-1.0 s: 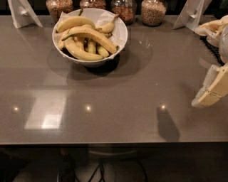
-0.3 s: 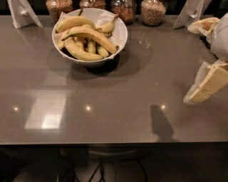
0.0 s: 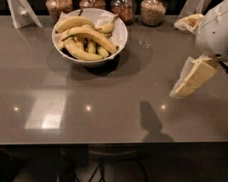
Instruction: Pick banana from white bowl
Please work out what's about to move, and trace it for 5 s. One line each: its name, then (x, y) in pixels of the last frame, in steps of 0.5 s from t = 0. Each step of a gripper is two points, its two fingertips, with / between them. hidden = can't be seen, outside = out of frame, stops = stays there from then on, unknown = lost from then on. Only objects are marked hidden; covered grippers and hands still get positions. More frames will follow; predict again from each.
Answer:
robot gripper: (171, 95)/(176, 25) (148, 83)/(155, 16) (144, 79)/(151, 15) (131, 70)/(139, 12) (119, 59)/(124, 17) (107, 50)/(110, 23) (99, 49)/(103, 22) (96, 49)/(99, 24) (92, 49)/(95, 25) (92, 47)/(95, 25) (92, 43)/(95, 23)

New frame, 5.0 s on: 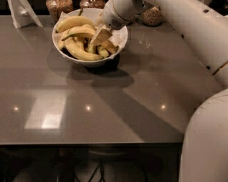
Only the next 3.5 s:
long yellow banana: (92, 36) (92, 36) (92, 36) (92, 36) (94, 36) (96, 33) (102, 29) (106, 28)
robot gripper: (92, 43)/(95, 23) (93, 42)/(95, 26) (94, 44)/(96, 29) (95, 44)/(97, 30) (96, 42)/(98, 30) (98, 38)/(100, 26) (104, 34)/(106, 21) (109, 32)/(112, 19)

